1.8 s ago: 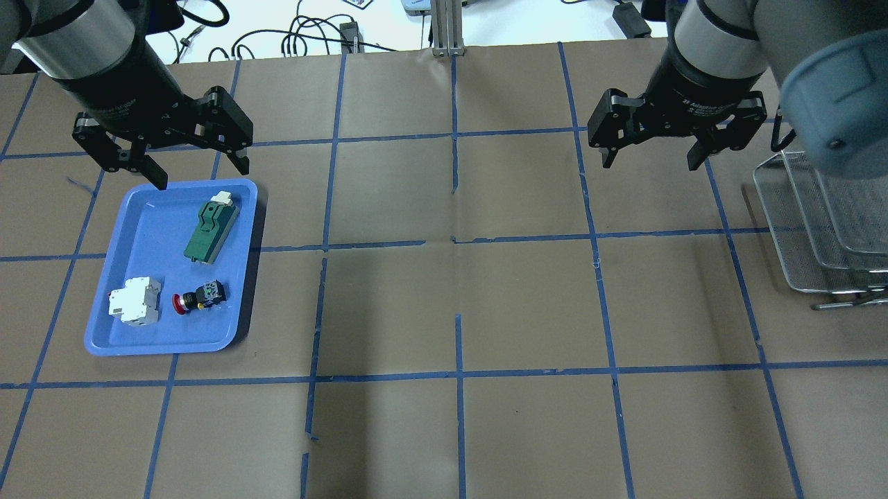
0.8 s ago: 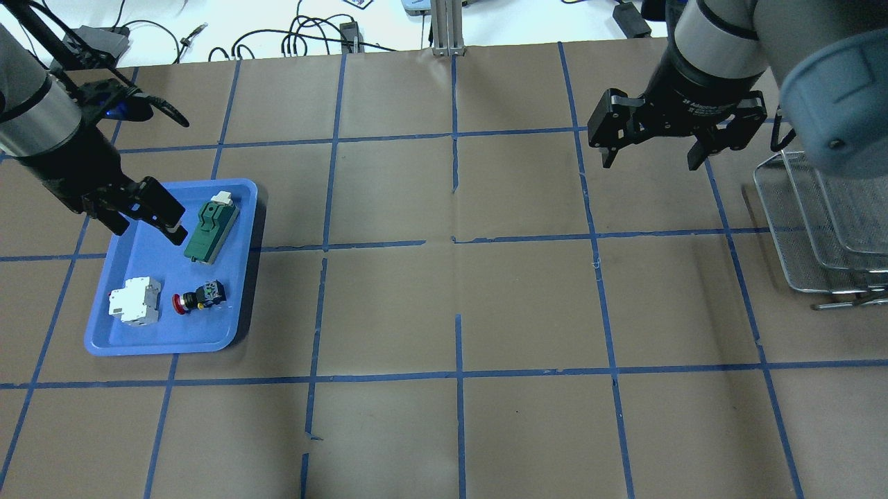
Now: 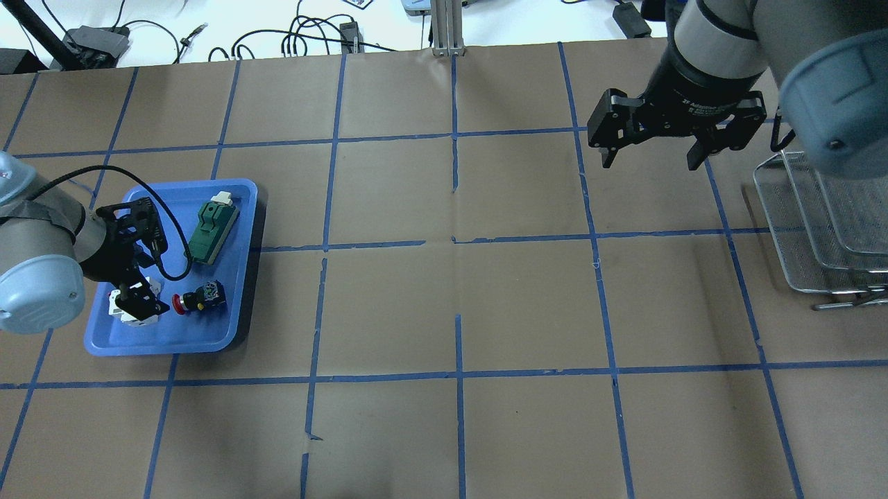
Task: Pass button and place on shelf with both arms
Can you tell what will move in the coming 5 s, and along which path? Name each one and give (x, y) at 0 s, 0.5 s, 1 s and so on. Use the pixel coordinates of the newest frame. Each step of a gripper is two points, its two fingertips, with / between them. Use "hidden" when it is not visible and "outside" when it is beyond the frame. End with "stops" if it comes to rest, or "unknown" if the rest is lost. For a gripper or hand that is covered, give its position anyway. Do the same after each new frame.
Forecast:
red-capped black push button: (198, 297) (198, 297) (199, 296) (203, 279) (207, 262) (299, 233) (406, 202) (480, 201) (501, 197) (521, 193) (530, 189)
robot's left gripper: (150, 266)/(163, 309) (173, 276)/(178, 318) (180, 281)/(188, 321) (188, 294)/(194, 320) (195, 271)/(199, 287) (257, 216)/(259, 234) (386, 201)/(389, 222) (463, 204)/(469, 226) (499, 194)/(507, 214) (507, 197)/(516, 218) (519, 196)/(528, 217)
robot's right gripper: (610, 161)/(689, 164) (610, 161)/(689, 164) (610, 161)/(689, 164) (611, 161)/(689, 164) (611, 160)/(690, 163) (613, 159)/(692, 162) (632, 148)/(711, 150) (697, 122)/(771, 136) (703, 117)/(756, 156) (646, 118)/(677, 168) (578, 157)/(604, 193)

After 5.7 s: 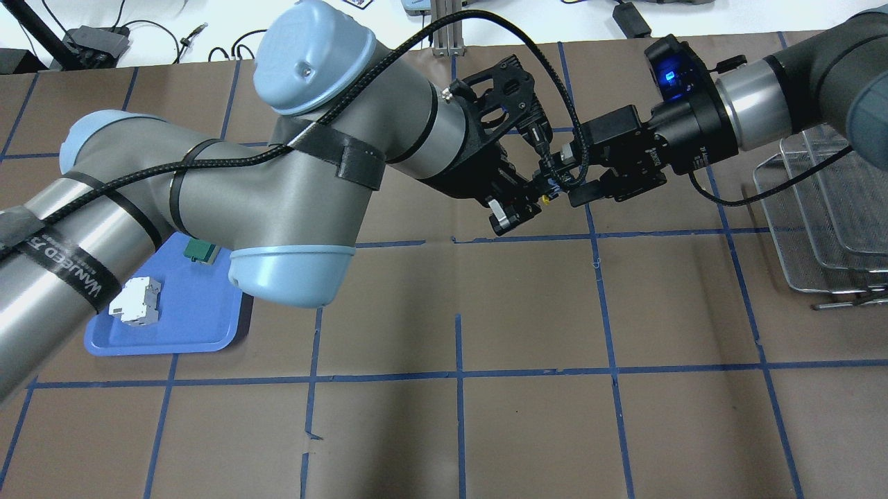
red-capped black push button: (541, 184) (541, 183) (540, 182) (592, 171) (658, 157) (705, 147) hidden hidden (887, 186) stops
robot's left gripper: (523, 190)/(533, 211) (524, 190)/(533, 211) (524, 189)/(533, 210) (518, 173)/(539, 215) (431, 131)/(466, 180) (286, 141)/(333, 171) (202, 166)/(263, 179) (189, 171)/(256, 172) (193, 177)/(262, 175) stops
robot's right gripper: (542, 170)/(570, 199) (543, 172)/(566, 194) (546, 176)/(557, 187) (547, 174)/(558, 185) (602, 147)/(614, 156) (771, 138)/(791, 136) outside outside outside outside (872, 116)/outside

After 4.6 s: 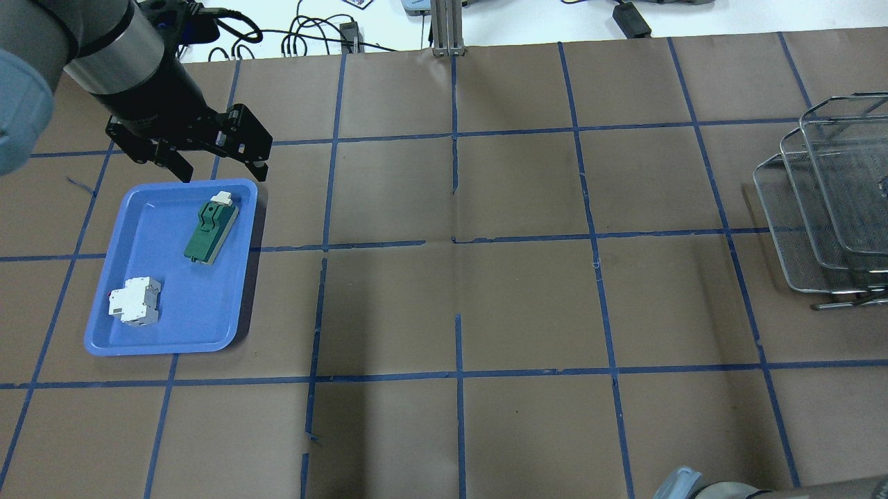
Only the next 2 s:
robot's right gripper: outside (858, 109)/outside (709, 102)/(788, 102) (644, 120)/(723, 124) (648, 124)/(728, 127)

